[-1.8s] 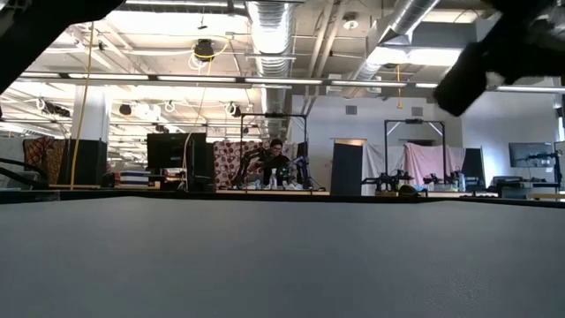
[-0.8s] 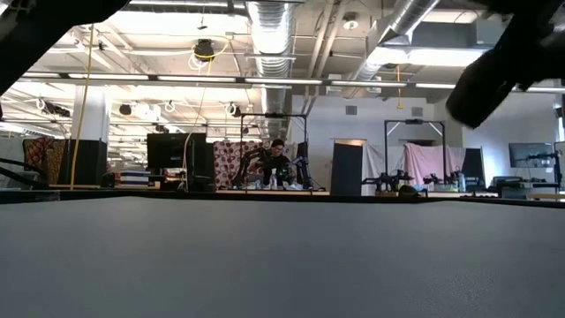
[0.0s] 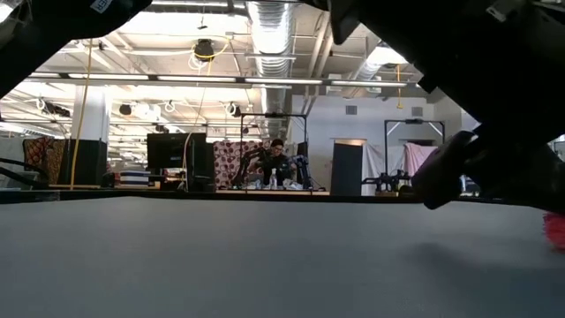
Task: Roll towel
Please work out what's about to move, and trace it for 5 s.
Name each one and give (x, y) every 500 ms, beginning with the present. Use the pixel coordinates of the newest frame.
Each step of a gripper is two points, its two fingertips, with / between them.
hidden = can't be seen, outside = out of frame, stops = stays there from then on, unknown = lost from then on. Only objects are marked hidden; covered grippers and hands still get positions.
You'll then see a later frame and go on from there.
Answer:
pink towel: (560, 230) (549, 230) (499, 217) (390, 208) (321, 197) (314, 195) (313, 200) (313, 201) (313, 201) (305, 201) (301, 200)
robot's left gripper: outside outside (422, 254)/(440, 260) (359, 250)/(372, 256) (248, 209)/(251, 218) (286, 154)/(291, 161) (293, 166)/(306, 178) (387, 140)/(420, 146) (329, 166)/(350, 177) (285, 212)/(302, 229) (298, 231)/(310, 240)

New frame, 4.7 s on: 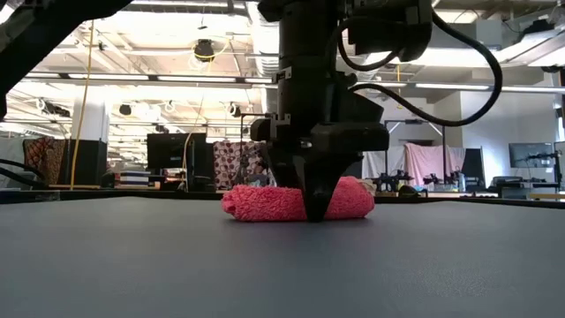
pink towel: (299, 201) (303, 200) (302, 200) (303, 200) (300, 201) (295, 201) (286, 199) (264, 188) (243, 177) (253, 142) (202, 126)
robot's left gripper: (290, 226)/(310, 243) (302, 231)/(303, 232) (301, 228)/(310, 240) (282, 211)/(297, 228) (317, 176)/(335, 186) (278, 212)/(292, 228) (268, 241)/(285, 256) (278, 250)/(280, 251) (260, 206)/(261, 207) (257, 153)/(258, 153) (216, 127)/(217, 127)

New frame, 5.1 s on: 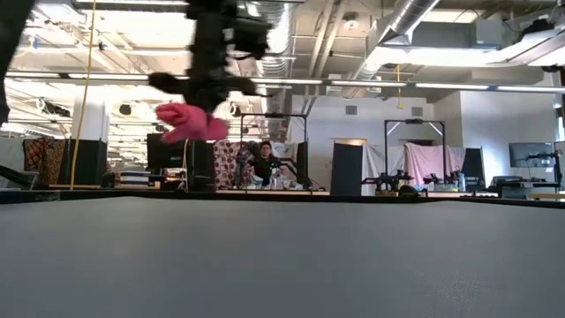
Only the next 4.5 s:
pink towel: (192, 123) (56, 154) (63, 176) (69, 194) (75, 194) (86, 193) stops
robot's left gripper: (202, 131)/(203, 131) (55, 165)/(57, 165) (50, 196)/(53, 196) (89, 200)/(103, 203) (81, 200)/(104, 203) (167, 138)/(191, 130) (281, 60)/(285, 55) (297, 88)/(302, 82) (292, 162)/(298, 157) (275, 238)/(281, 235)
robot's right gripper: outside outside outside outside outside outside outside outside (555, 218)/(560, 218) (436, 160)/(443, 164)

